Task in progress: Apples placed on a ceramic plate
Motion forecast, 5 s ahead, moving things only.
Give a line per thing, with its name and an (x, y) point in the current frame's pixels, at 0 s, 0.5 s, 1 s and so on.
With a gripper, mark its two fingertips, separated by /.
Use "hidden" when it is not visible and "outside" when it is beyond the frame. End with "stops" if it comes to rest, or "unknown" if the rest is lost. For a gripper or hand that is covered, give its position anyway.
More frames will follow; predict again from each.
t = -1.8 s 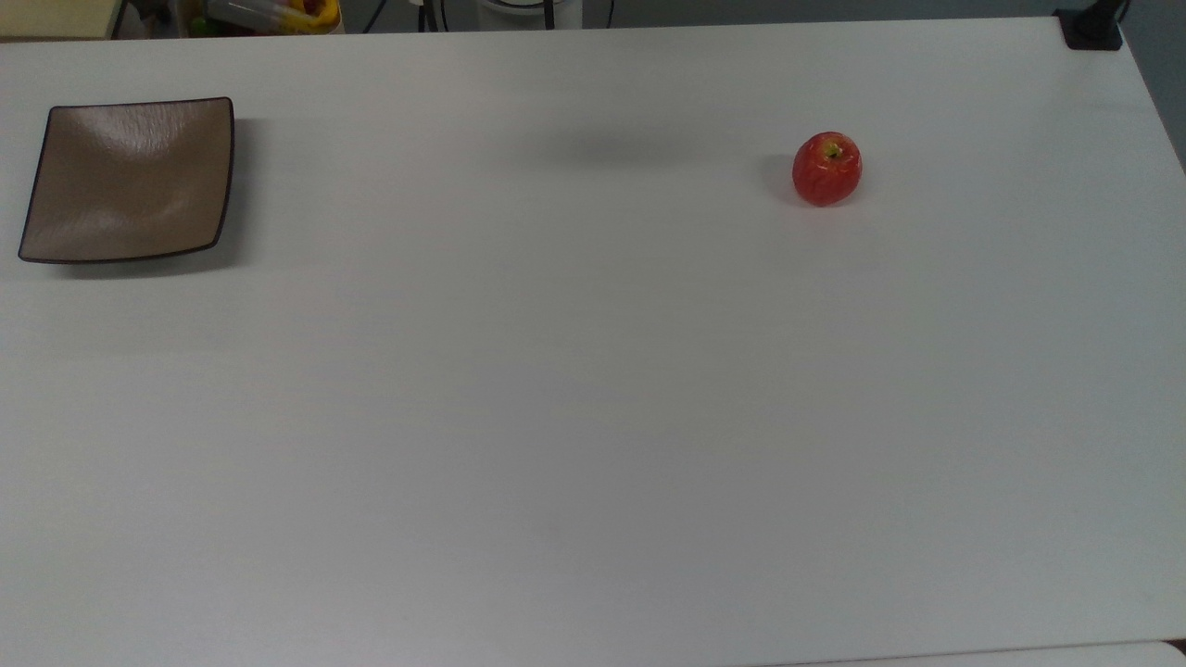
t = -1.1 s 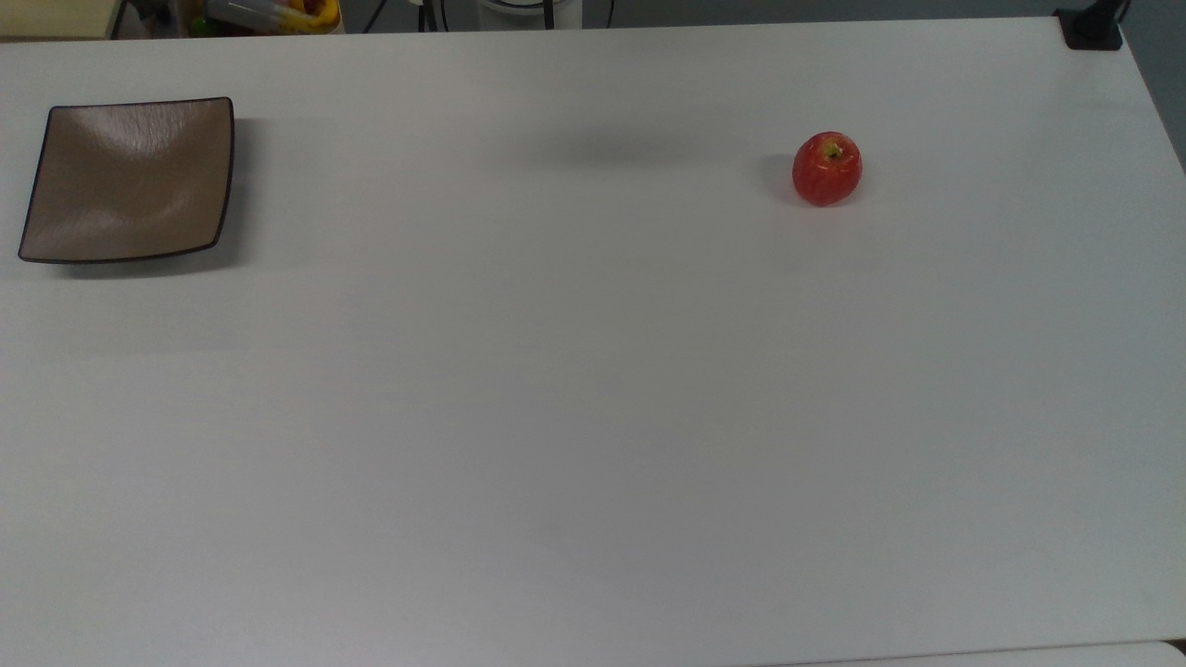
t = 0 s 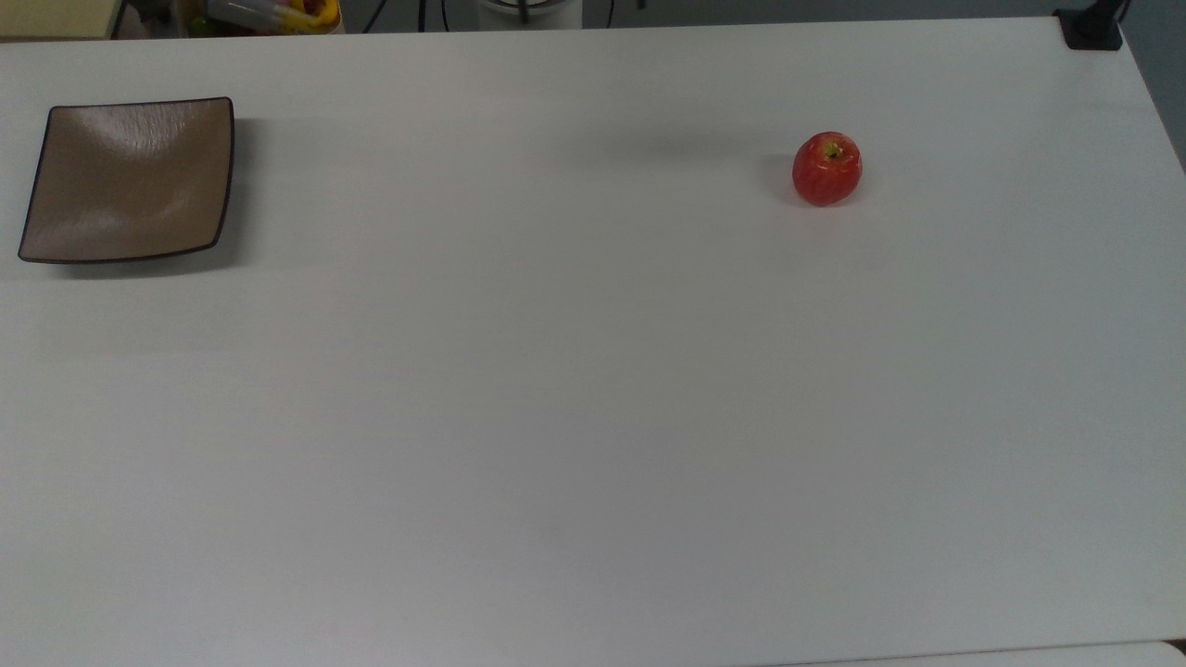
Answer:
red apple: (827, 169) (827, 169) (827, 169) (827, 169) (827, 169) (827, 169) (827, 169) (827, 169) (828, 169) (834, 165) (845, 128)
black two-finger gripper: (524, 20)/(641, 7) outside outside outside (868, 91)/(954, 75) (836, 119)/(915, 107) (821, 146)/(895, 135) (804, 161)/(875, 150) (800, 172)/(866, 161) (800, 176)/(864, 165) (804, 139)/(878, 126)

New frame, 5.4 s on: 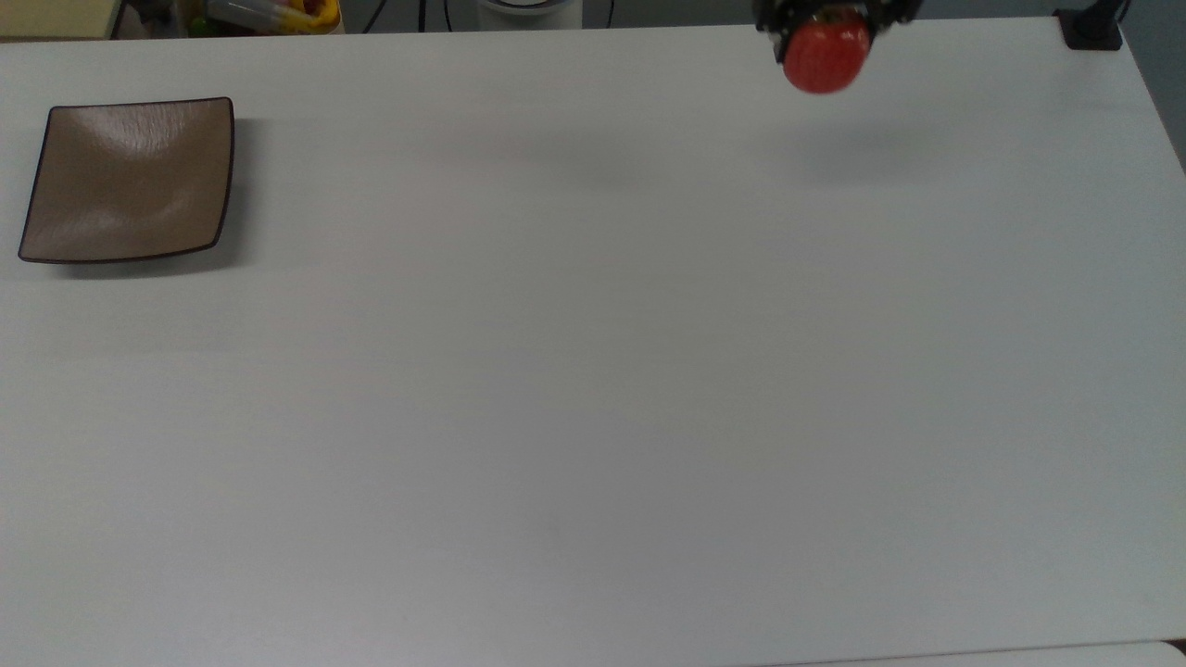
red apple: (827, 50) (734, 0) hidden (261, 27) (164, 121) (135, 165) (138, 179) stops
black two-finger gripper: (780, 61)/(871, 44) outside outside outside (123, 129)/(213, 119) (95, 174)/(179, 161) (97, 192)/(184, 174) (85, 190)/(180, 173) (92, 121)/(199, 113) (111, 41)/(230, 41) outside

